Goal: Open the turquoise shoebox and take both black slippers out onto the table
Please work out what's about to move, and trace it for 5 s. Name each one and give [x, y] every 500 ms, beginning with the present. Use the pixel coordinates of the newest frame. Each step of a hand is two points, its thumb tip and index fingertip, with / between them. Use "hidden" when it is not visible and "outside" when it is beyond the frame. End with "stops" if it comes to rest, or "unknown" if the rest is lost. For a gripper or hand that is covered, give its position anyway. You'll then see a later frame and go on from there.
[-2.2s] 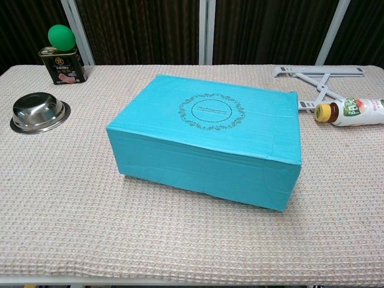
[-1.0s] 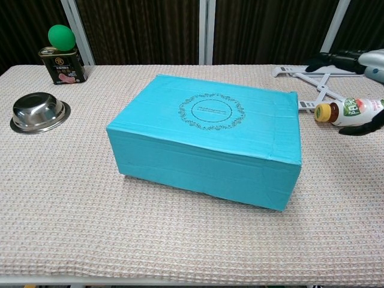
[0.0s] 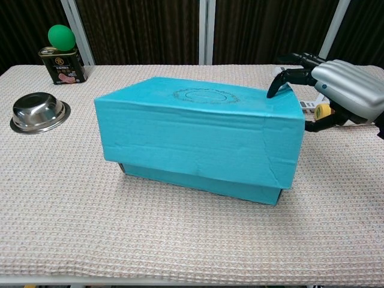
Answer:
turquoise shoebox: [203, 137] [209, 101] [214, 108] [211, 125] stops
black slipper: hidden [213, 134] [213, 130] [213, 129] [213, 129] [213, 129] [213, 130] [212, 132] [206, 129] [213, 86] [324, 62]
right robot hand: [300, 125]/[268, 97] [295, 83]/[297, 52] [297, 36]/[314, 27] [311, 25]/[324, 9] [286, 95]/[267, 59] [259, 137]/[234, 101] [252, 144]/[224, 107] [246, 150]/[213, 114] [236, 143]/[211, 108] [244, 105]/[229, 60] outside

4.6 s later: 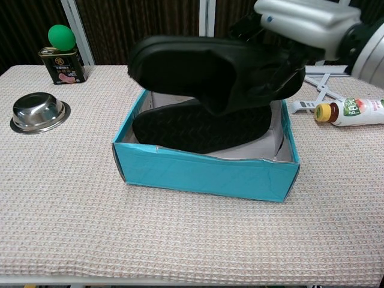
turquoise shoebox: [209, 128] [209, 128] [209, 128] [209, 128] [209, 128] [209, 128] [211, 129] [219, 130] [212, 134] [205, 135] [205, 135]
black slipper: [216, 72] [351, 60] [369, 135] [355, 148] stops
black slipper: [202, 125] [202, 125] [202, 125] [202, 125] [202, 125] [202, 125] [204, 126] [213, 127] [212, 113] [196, 83] [122, 47]
left robot hand: outside outside outside outside [142, 103]/[167, 65] [160, 118]/[178, 83] [168, 136]/[183, 102] [175, 139]/[183, 108] [177, 117]/[175, 86] [168, 84]/[158, 48] [96, 39]/[83, 12]

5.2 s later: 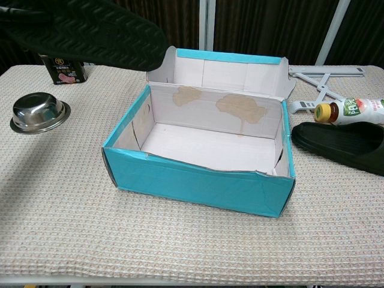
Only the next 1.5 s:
black slipper: [78, 31] [25, 79] [46, 112] [53, 117]
robot's left hand: [39, 10] outside outside outside

